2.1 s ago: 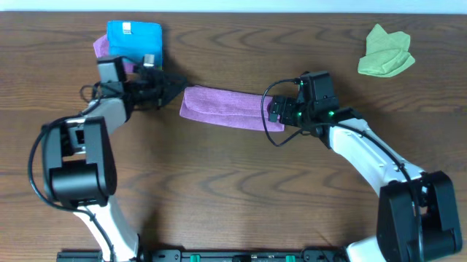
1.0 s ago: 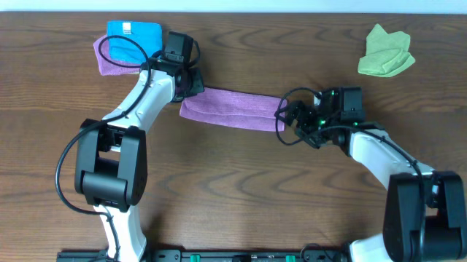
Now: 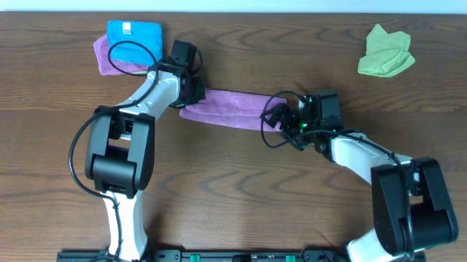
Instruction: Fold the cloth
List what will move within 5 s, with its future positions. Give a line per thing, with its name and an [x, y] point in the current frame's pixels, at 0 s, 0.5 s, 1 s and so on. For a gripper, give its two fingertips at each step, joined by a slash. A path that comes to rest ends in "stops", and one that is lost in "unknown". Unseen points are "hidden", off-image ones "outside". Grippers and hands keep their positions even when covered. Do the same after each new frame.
purple cloth: [233, 109] [234, 108] [235, 107] [237, 107] [239, 106] [234, 104] [223, 105] [219, 104] [215, 104] [213, 104] [209, 104]
robot's left gripper: [193, 98]/[194, 98] [194, 100]/[195, 100] [195, 103]/[195, 103] [196, 105]/[196, 105] [199, 106]/[199, 106] [202, 105]/[203, 105] [203, 102]/[204, 102] [204, 100]/[204, 100] [200, 90]/[201, 89] [182, 83]/[183, 83] [168, 77]/[169, 77]
robot's right gripper: [262, 115]/[280, 133] [260, 108]/[278, 124] [262, 106]/[273, 115] [276, 108]/[276, 108] [277, 106]/[277, 106] [260, 104]/[260, 104] [241, 94]/[241, 94] [226, 91]/[226, 91] [218, 95]/[218, 95] [216, 94]/[216, 94] [205, 98]/[205, 98]

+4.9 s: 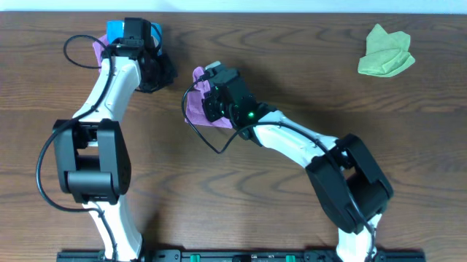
robot's left gripper: [171, 79]/[171, 78] [162, 75]/[162, 74] [162, 75]/[162, 74] [153, 71]/[153, 70] [146, 71]/[149, 69] [143, 87]/[167, 69] [155, 106]/[176, 86] [174, 121]/[191, 101] [188, 122]/[205, 102] [185, 125]/[202, 104] [190, 121]/[207, 101]
robot's right gripper: [205, 96]/[205, 96] [196, 106]/[199, 104] [180, 124]/[190, 117] [170, 137]/[187, 123] [170, 124]/[197, 104] [220, 86]/[253, 77] [293, 88]/[330, 88] [315, 137]/[346, 139] [311, 152]/[339, 153] stops

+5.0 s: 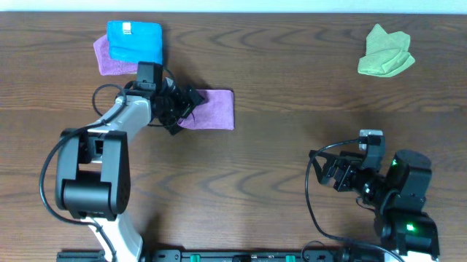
purple cloth: [205, 109] [217, 101] [225, 100] [222, 74] [180, 27] [157, 12] [150, 14] [144, 22] [137, 28] [135, 31] [134, 34]
robot's left gripper: [190, 121]/[207, 101] [202, 110]/[209, 103] [214, 107]/[214, 106] [213, 67]/[214, 66] [170, 19]/[170, 19] [143, 8]/[144, 8] [145, 14]/[145, 14] [136, 28]/[137, 27] [121, 35]/[122, 35] [113, 38]/[120, 34] [104, 41]/[118, 32]

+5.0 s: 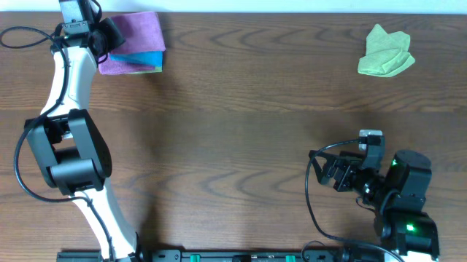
robot's left gripper: [104, 41]/[118, 32] [88, 45]/[111, 31] [83, 53]/[111, 37] [73, 56]/[104, 38] [99, 62]/[128, 45] [114, 87]/[142, 69] [98, 100]/[132, 85] [113, 163]/[146, 153] [117, 178]/[153, 174] [123, 181]/[158, 182] [122, 184]/[157, 183]

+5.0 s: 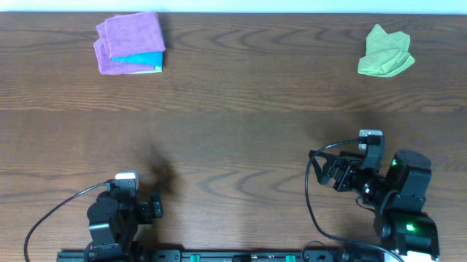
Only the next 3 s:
robot's right gripper: [311, 152]/[338, 153] [311, 152]/[338, 153] [316, 159]/[346, 160] [317, 175]/[353, 171] [328, 174]/[367, 171] [329, 177]/[366, 180] [328, 177]/[364, 180]

